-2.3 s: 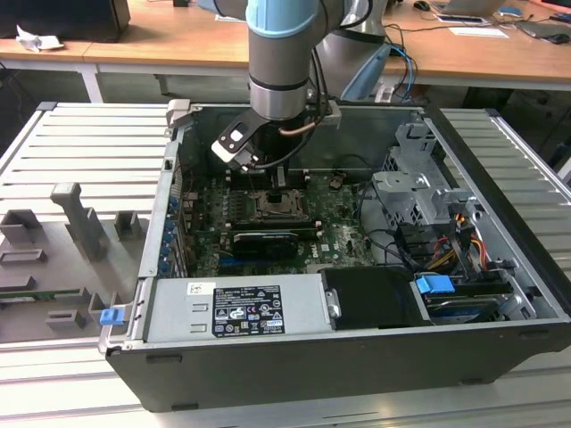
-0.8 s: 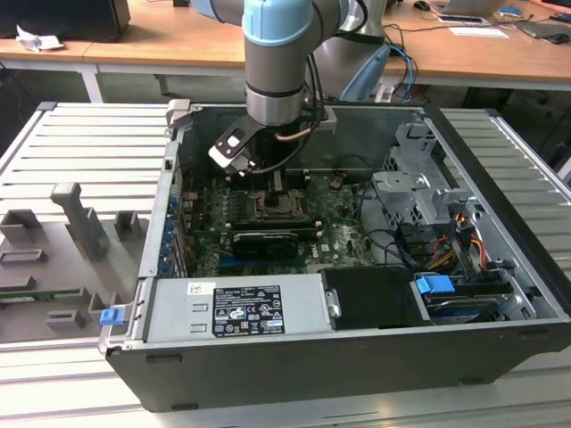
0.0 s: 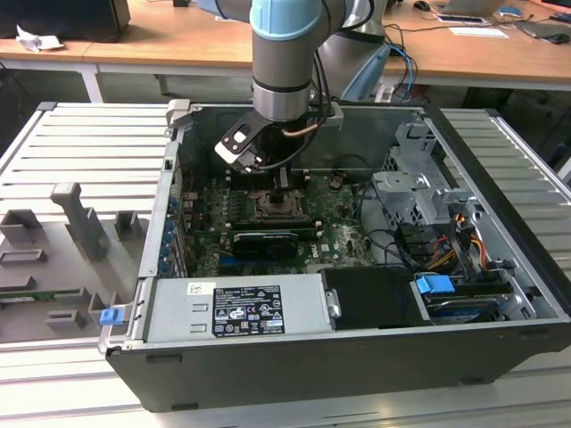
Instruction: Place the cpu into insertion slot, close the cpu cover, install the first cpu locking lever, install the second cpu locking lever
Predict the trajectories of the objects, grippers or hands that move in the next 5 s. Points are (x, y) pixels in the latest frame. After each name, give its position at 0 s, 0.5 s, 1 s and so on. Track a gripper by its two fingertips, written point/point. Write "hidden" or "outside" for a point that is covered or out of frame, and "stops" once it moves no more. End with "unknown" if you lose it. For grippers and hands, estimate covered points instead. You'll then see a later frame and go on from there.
gripper: (278, 205)/(278, 205) (280, 205)/(279, 205) (280, 205)/(280, 205) (280, 205)/(280, 204) (280, 205)/(280, 204) (280, 203)/(280, 203) (280, 202)/(280, 202) (280, 201)/(280, 200) (280, 199)/(280, 198) (281, 191)/(281, 191) (281, 185)/(281, 185)

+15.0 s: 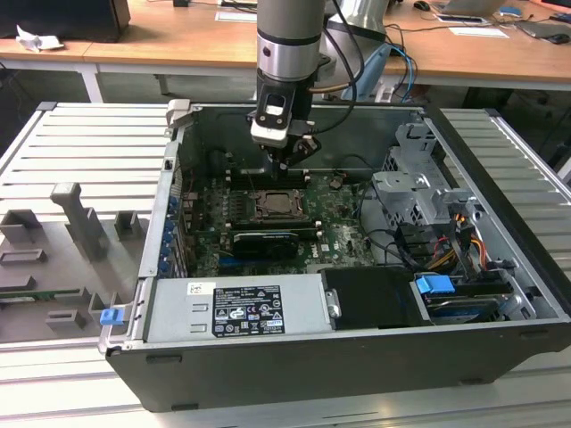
gripper: (280, 180)/(280, 180) (280, 180)/(280, 180) (280, 180)/(280, 180) (280, 180)/(279, 180) (279, 180)/(279, 180) (279, 181)/(279, 181) (279, 181)/(278, 181) (278, 181)/(278, 181) (278, 181)/(278, 181) (277, 182)/(277, 182) (266, 182)/(266, 182)

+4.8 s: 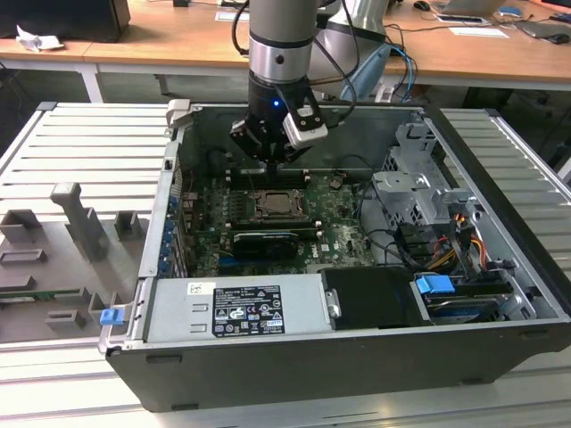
gripper: (271, 182)/(271, 182) (262, 184)/(262, 184) (254, 185)/(253, 185) (246, 185)/(246, 185) (245, 185)/(245, 185) (244, 185)/(243, 185) (242, 185)/(242, 185) stops

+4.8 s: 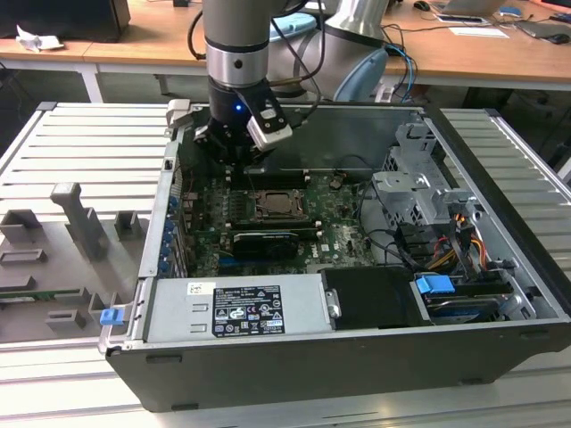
metal cpu locking lever: (251, 182) (251, 182) (251, 182) (251, 182) (251, 182) (251, 182) (252, 181) (253, 180) (266, 182) (273, 183) (273, 183)
gripper: (239, 185)/(239, 185) (239, 180)/(239, 180) (239, 176)/(238, 176) (238, 173)/(237, 173) (239, 172)/(239, 172) (240, 173)/(239, 173) (243, 173)/(243, 173) (246, 173)/(246, 173) (252, 174)/(252, 174) (262, 176)/(261, 176) (265, 175)/(265, 175)

